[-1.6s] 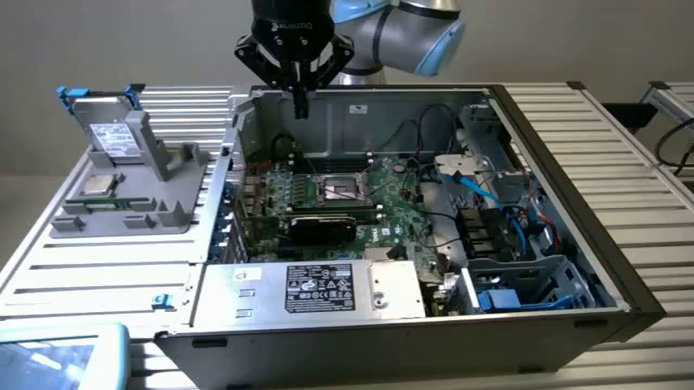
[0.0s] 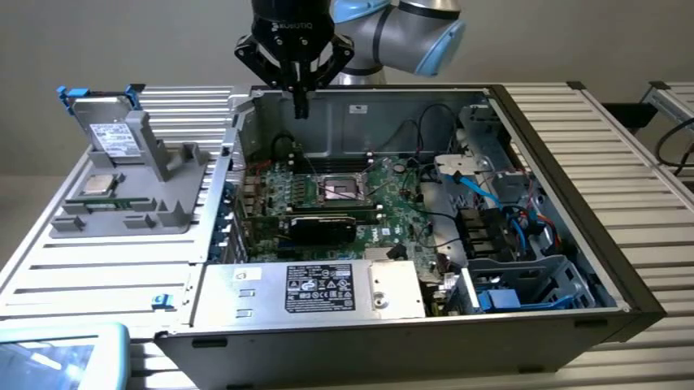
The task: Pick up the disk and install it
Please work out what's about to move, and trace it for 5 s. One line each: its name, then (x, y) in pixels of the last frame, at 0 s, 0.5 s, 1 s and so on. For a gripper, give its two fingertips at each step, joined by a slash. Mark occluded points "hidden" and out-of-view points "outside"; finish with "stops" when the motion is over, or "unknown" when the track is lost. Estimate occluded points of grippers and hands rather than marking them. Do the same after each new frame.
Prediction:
gripper: (302, 114)/(302, 114) (299, 114)/(298, 114) (289, 114)/(288, 114) (275, 115)/(275, 115) (260, 115)/(259, 115) (244, 115)/(244, 115) (226, 116)/(225, 116) (207, 116)/(207, 116) (188, 117)/(188, 117) (170, 117)/(169, 117) (152, 118)/(152, 118)

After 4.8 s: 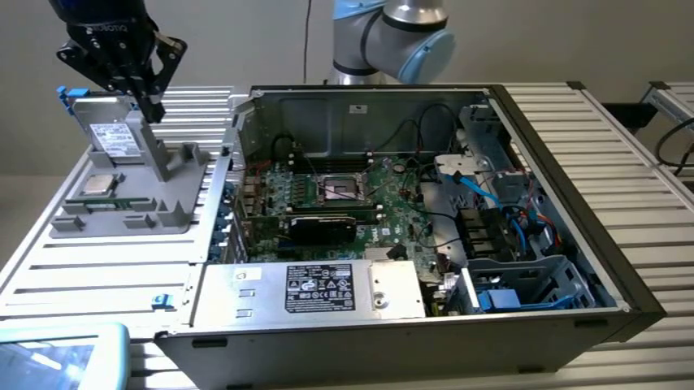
gripper: (159, 118)/(159, 118) (142, 118)/(142, 118) (136, 113)/(135, 113) (132, 107)/(131, 107) (128, 103)/(127, 103) (125, 101)/(124, 101) (118, 100)/(118, 100) (109, 99)/(109, 99) (100, 97)/(100, 97) (92, 95)/(91, 95) (86, 91)/(85, 91)

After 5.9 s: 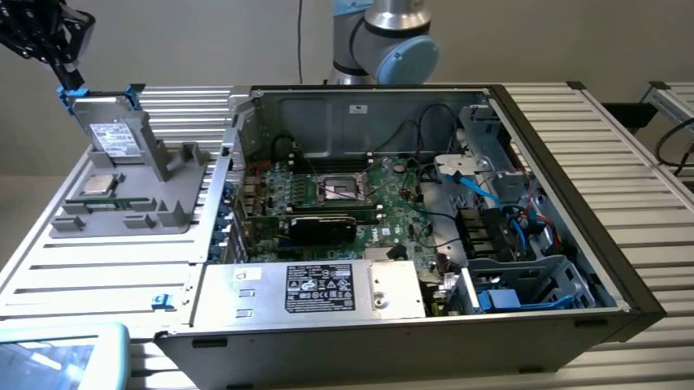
gripper: (76, 87)/(76, 87) (79, 83)/(79, 83) (84, 75)/(83, 75) (79, 71)/(79, 71) (76, 66)/(75, 66) (71, 63)/(71, 63) (69, 59)/(68, 59) stops

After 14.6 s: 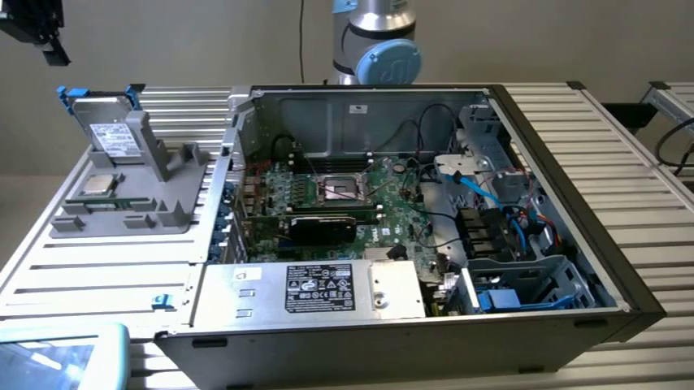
gripper: (62, 64)/(62, 64) (62, 64)/(62, 64) (62, 64)/(62, 64) (62, 64)/(62, 64) (63, 63)/(62, 65) (66, 60)/(59, 68) (70, 60)/(57, 72) (73, 65)/(61, 78) (76, 71)/(64, 83) (79, 76)/(67, 88) (82, 80)/(69, 94)

